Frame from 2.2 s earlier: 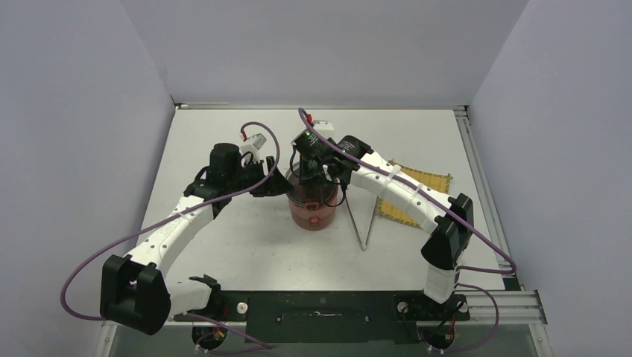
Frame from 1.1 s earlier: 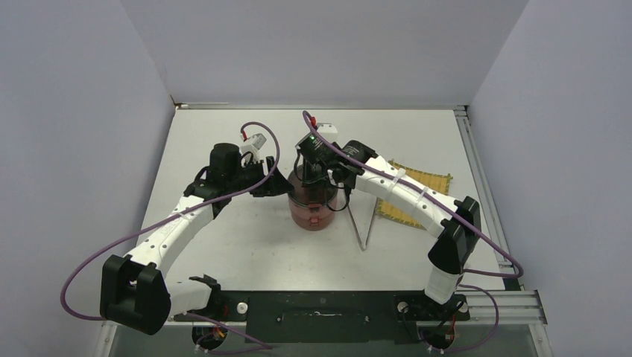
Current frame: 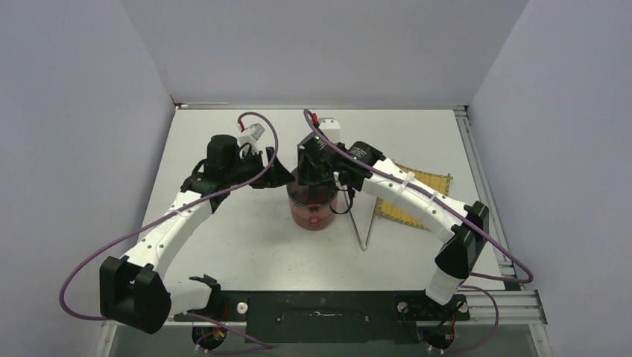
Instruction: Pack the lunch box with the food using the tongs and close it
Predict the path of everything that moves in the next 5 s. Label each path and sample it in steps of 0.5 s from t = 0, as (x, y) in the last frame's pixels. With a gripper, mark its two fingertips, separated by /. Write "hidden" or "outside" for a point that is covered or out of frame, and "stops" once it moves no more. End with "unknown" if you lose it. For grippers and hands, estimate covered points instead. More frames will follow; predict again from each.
robot's left gripper: (281, 177)/(294, 177) (283, 171)/(297, 170) (288, 178)/(300, 177) (290, 178)/(300, 178) (291, 178)/(301, 178) (289, 178)/(301, 178) (285, 180)/(300, 182) (284, 181)/(300, 183) (288, 169)/(304, 171) (294, 174)/(304, 175) (294, 187)/(304, 187)
robot's right gripper: (302, 178)/(322, 177) (321, 180)/(335, 176) (308, 201)/(319, 194) (306, 207)/(315, 201) (305, 223)/(312, 218) (310, 225)/(322, 217) (311, 221)/(328, 199) (308, 220)/(320, 194) (312, 215)/(323, 190) (311, 212)/(325, 188) (317, 208)/(339, 185)

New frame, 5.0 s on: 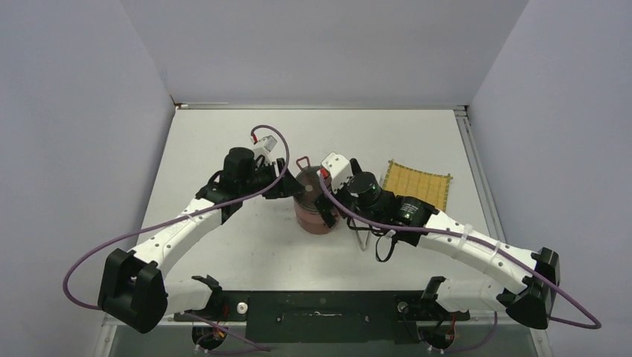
robot's left gripper: (295, 189)/(305, 188) (292, 198)/(305, 199) (273, 171)/(289, 170) (269, 173)/(286, 172) (267, 175)/(284, 174) (267, 176)/(284, 175) (272, 174)/(287, 173) (272, 168)/(288, 167) stops
robot's right gripper: (317, 206)/(340, 184) (315, 177)/(339, 175) (314, 194)/(338, 195) (325, 194)/(334, 193) (324, 190)/(330, 188) (322, 189)/(327, 186) (316, 199)/(331, 187) (323, 198)/(351, 192) (322, 201)/(346, 202) (320, 200)/(339, 206) (331, 189)/(341, 192)

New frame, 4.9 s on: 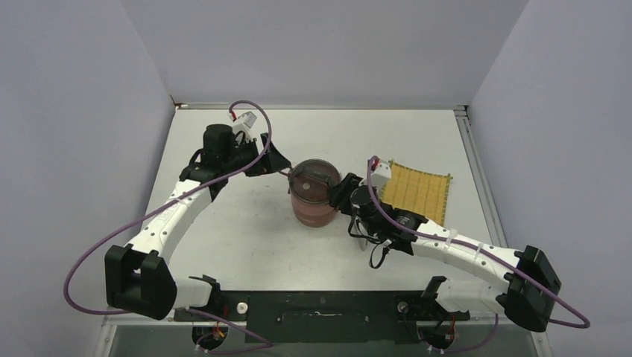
dark red lunch box with lid: (315, 192) (315, 187) (316, 185) (319, 181) (321, 180) (323, 180) (327, 183) stops
robot's left gripper: (274, 165)/(290, 163) (275, 176)/(287, 172) (280, 179)/(284, 177) (287, 172)/(290, 171) (294, 168)/(294, 168) (296, 166)/(296, 166) (300, 179)/(301, 178) (297, 187)/(301, 186) (292, 192)/(298, 190) stops
robot's right gripper: (330, 191)/(340, 194) (336, 175)/(345, 174) (335, 173)/(343, 172) (337, 172)/(344, 171) (338, 171)/(345, 170) (340, 170)/(346, 169) (334, 177)/(361, 175) (322, 171)/(351, 166) (318, 174)/(346, 165) (322, 167)/(349, 160) (318, 159)/(346, 152)

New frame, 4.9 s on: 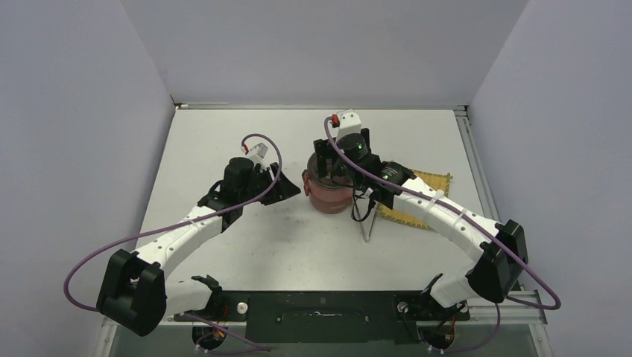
dark red lunch box with lid: (330, 180) (329, 179) (328, 178) (328, 178) (328, 177) (331, 175) (334, 174) (336, 173) (338, 171) stops
robot's left gripper: (290, 193)/(299, 190) (290, 193)/(299, 190) (287, 181)/(296, 177) (295, 174)/(302, 171) (298, 176)/(304, 175) (302, 175)/(308, 174) (302, 174)/(308, 173) (304, 173)/(310, 172) (306, 170)/(311, 169) stops
robot's right gripper: (319, 159)/(346, 152) (316, 159)/(344, 152) (317, 158)/(344, 153) (317, 158)/(344, 154) (316, 159)/(345, 154) (319, 159)/(346, 155) (321, 157)/(348, 154) (323, 157)/(349, 154) (326, 154)/(352, 152) (328, 153)/(354, 152) (331, 152)/(357, 152)

